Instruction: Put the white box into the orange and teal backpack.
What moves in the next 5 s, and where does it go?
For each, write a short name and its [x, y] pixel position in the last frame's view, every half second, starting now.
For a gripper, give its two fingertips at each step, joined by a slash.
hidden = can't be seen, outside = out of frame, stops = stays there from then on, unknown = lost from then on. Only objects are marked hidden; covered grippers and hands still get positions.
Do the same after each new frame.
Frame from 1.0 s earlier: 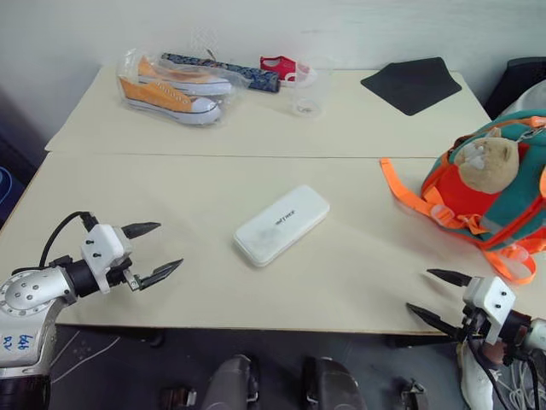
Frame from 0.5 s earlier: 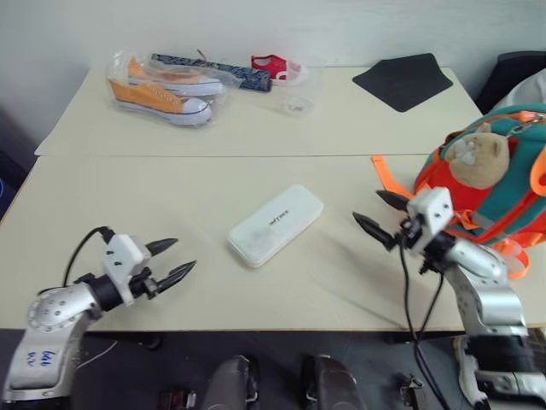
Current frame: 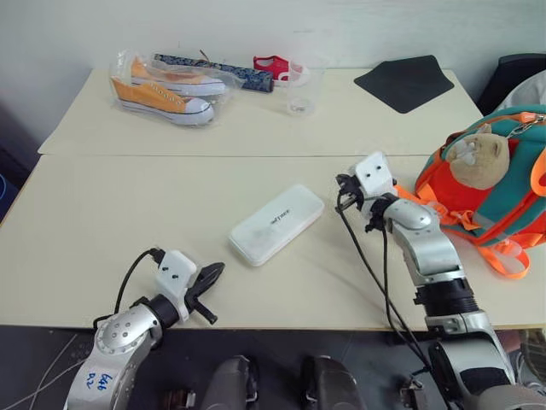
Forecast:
white box: [277, 225] [272, 226] [279, 240] [284, 248] [285, 250] [286, 251] [286, 249] [287, 232] [283, 235] [218, 205] [247, 191]
orange and teal backpack: [492, 181] [492, 181] [492, 181] [492, 181] [492, 181] [492, 181] [492, 181] [492, 181] [490, 177] [418, 178] [394, 185]
tan plush keychain: [479, 161] [479, 161] [479, 161] [479, 161] [479, 161] [479, 161] [479, 161] [479, 161] [462, 146] [344, 152] [318, 173]
left gripper: [224, 263]/[224, 266] [230, 255]/[231, 258] [228, 252]/[230, 256] [238, 252]/[239, 254] [251, 250]/[255, 250] [265, 248]/[270, 246] [267, 250]/[272, 249] [262, 238]/[268, 246] [260, 238]/[266, 247] [209, 209]/[214, 215] [239, 194]/[243, 203]
right gripper: [339, 177]/[336, 179] [319, 194]/[318, 196] [330, 226]/[329, 229] [338, 244]/[338, 247] [339, 247]/[339, 251] [339, 250]/[339, 254] [374, 268]/[368, 272] [533, 282]/[499, 293] [465, 185]/[444, 193] [331, 192]/[317, 202] [331, 217]/[321, 228]

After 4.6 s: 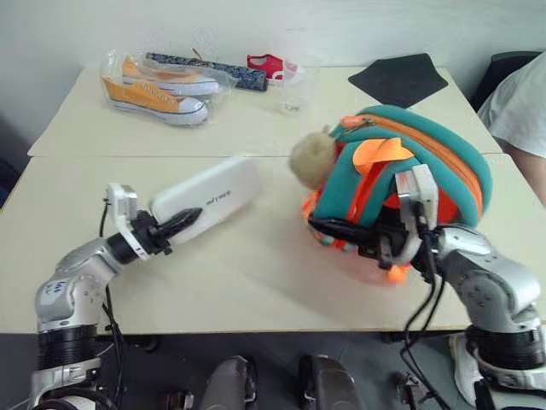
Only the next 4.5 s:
white box: [206, 200] [257, 189] [308, 178] [352, 173] hidden hidden hidden hidden hidden hidden
orange and teal backpack: [398, 181] [394, 186] [390, 191] [383, 193] [376, 184] [373, 181] [368, 180] [368, 186] [371, 193] [372, 190]
tan plush keychain: [314, 159] [319, 176] [325, 193] [321, 202] [316, 191] [296, 177] [262, 158] [258, 195] [265, 230] [266, 226]
left gripper: [197, 203]/[203, 209] [249, 192]/[253, 201] [302, 181]/[303, 193] [325, 176]/[326, 195] [280, 178]/[280, 213] [273, 163]/[278, 197] [248, 145]/[257, 162] [249, 182]/[258, 197] [223, 226]/[235, 251] [176, 234]/[193, 266]
right gripper: [319, 210]/[308, 220] [334, 219]/[325, 230] [350, 227]/[341, 239] [351, 230]/[343, 241] [346, 214]/[339, 224] [347, 211]/[340, 220] [349, 212]/[343, 220] [363, 218]/[356, 227] [407, 229]/[393, 249] [458, 234]/[435, 269]

